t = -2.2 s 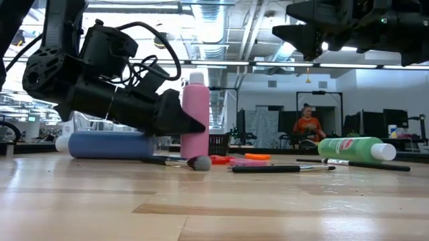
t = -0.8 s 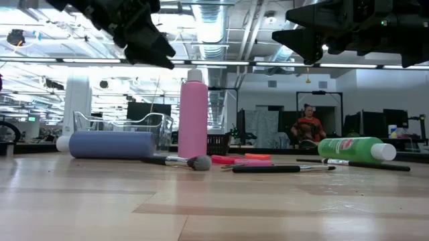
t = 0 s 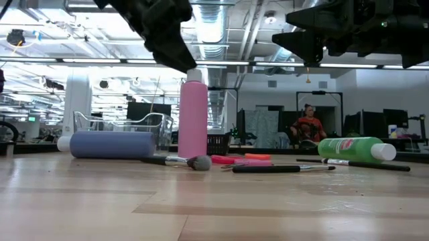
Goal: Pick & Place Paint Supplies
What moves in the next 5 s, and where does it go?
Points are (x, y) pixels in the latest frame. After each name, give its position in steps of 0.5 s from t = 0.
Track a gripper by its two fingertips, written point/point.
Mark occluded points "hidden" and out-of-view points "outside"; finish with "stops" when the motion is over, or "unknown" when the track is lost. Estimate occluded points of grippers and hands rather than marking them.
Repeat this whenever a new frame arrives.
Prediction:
pink paint bottle: (193, 116) (193, 116) (191, 115) (185, 111) (173, 98) (165, 86) (160, 83) (151, 84) (145, 105) (141, 121) (141, 123)
robot's left gripper: (193, 74)/(195, 68) (196, 81)/(197, 75) (197, 79)/(198, 75) (197, 79)/(197, 76) (176, 58)/(177, 55) (165, 59)/(167, 58) (165, 44)/(168, 43) (152, 55)/(156, 54) (145, 81)/(149, 81) (143, 94)/(147, 94) (144, 94)/(148, 94)

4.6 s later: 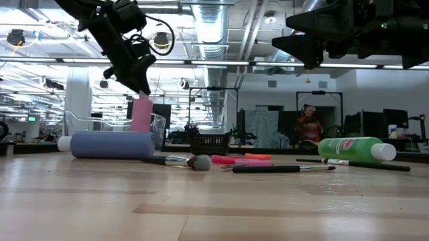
robot's left gripper: (143, 94)/(148, 94) (144, 95)/(149, 94) (149, 79)/(156, 77) (170, 1)/outside (163, 6)/outside (130, 55)/(116, 45) (111, 39)/(94, 23) (100, 33)/(77, 15) (100, 30)/(79, 14) (108, 30)/(97, 17) (113, 46)/(104, 34)
robot's right gripper: (284, 24)/(272, 43) (284, 24)/(272, 43) (285, 23)/(272, 42) (285, 9)/(272, 30) outside/(283, 8) outside/(343, 12) outside/(359, 16) outside/(364, 19) outside/(386, 16) outside/(389, 26) outside/(389, 28)

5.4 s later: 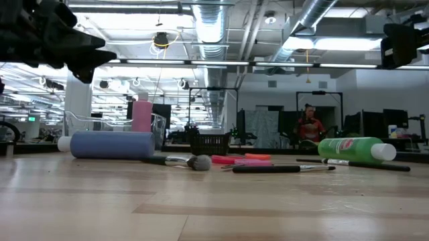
robot's left gripper: (115, 57)/(106, 46) (116, 49)/(107, 36) (116, 29)/(107, 14) (115, 22)/(104, 6) (115, 22)/(103, 6) (115, 21)/(103, 5) (115, 21)/(103, 4) (111, 19)/(96, 3) (119, 46)/(106, 33) (121, 51)/(108, 38) (125, 55)/(113, 42)
robot's right gripper: outside/(389, 29) outside/(389, 29) outside/(389, 29) outside/(389, 28) outside/(389, 28) outside/(389, 28) outside/(389, 28) outside/(384, 10) outside/(372, 20) (357, 33)/(344, 55) (332, 59)/(327, 81)

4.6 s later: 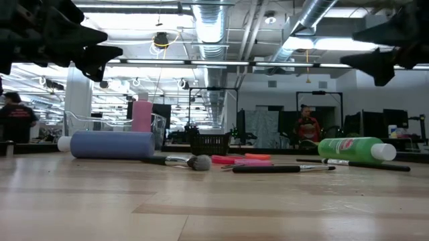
robot's left gripper: (122, 51)/(109, 39) (126, 56)/(113, 42) (127, 56)/(112, 39) (127, 56)/(112, 38) (124, 77)/(111, 63) (129, 88)/(118, 76) (140, 88)/(131, 77) (149, 43)/(136, 26) (133, 52)/(119, 37) (131, 59)/(116, 44) (130, 80)/(119, 66)
robot's right gripper: (350, 40)/(340, 61) (327, 58)/(322, 80) (277, 62)/(281, 75) (226, 50)/(232, 63) (264, 16)/(263, 35) (280, 26)/(279, 41) (275, 34)/(278, 48) (241, 52)/(246, 64) (235, 48)/(241, 61) (237, 69)/(247, 78) (236, 74)/(247, 84)

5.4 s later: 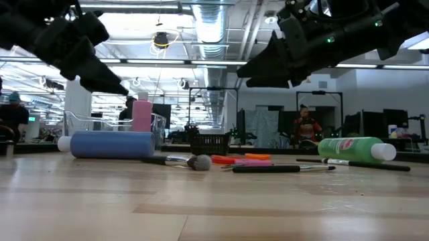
blue paint bottle: (109, 145) (109, 145) (108, 143) (107, 138) (107, 133) (139, 123) (177, 116) (190, 116) (188, 119) (183, 121) (179, 123)
robot's left gripper: (127, 93)/(121, 84) (118, 120)/(113, 121) (95, 138)/(85, 146) (93, 139)/(84, 145) (92, 127)/(87, 129) (121, 117)/(116, 119) (163, 107)/(159, 111) (180, 101)/(176, 104) (175, 103)/(171, 107) (160, 105)/(156, 109) (169, 103)/(165, 107)
robot's right gripper: (237, 75)/(246, 85) (239, 80)/(247, 88) (240, 82)/(247, 90) (240, 82)/(247, 90) (240, 81)/(246, 90) (234, 70)/(238, 78) (236, 79)/(236, 79) (228, 110)/(228, 110) (211, 129)/(211, 129) (209, 107)/(209, 107) (211, 116)/(211, 116)

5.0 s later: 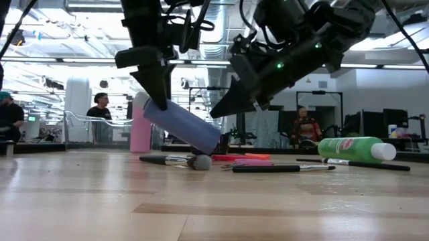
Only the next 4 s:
blue paint bottle: (179, 123) (177, 127) (174, 146) (174, 146) (175, 145) (175, 145) (169, 140) (134, 118) (100, 96)
red-pink highlighter: (229, 158) (212, 155) (211, 155) (215, 156) stops
robot's left gripper: (169, 103)/(165, 107) (176, 101)/(173, 104) (168, 46)/(165, 44) (133, 120)/(130, 121) (136, 132)/(134, 131) (138, 153)/(137, 157) (135, 142)/(134, 143) (104, 113)/(103, 114) (72, 75)/(70, 76)
robot's right gripper: (211, 116)/(211, 116) (208, 145)/(208, 145) (206, 139)/(206, 139) (204, 75)/(205, 78) (224, 54)/(228, 58) (226, 57)/(230, 61) (227, 60)/(231, 64) (227, 60)/(231, 64) (236, 72)/(237, 75)

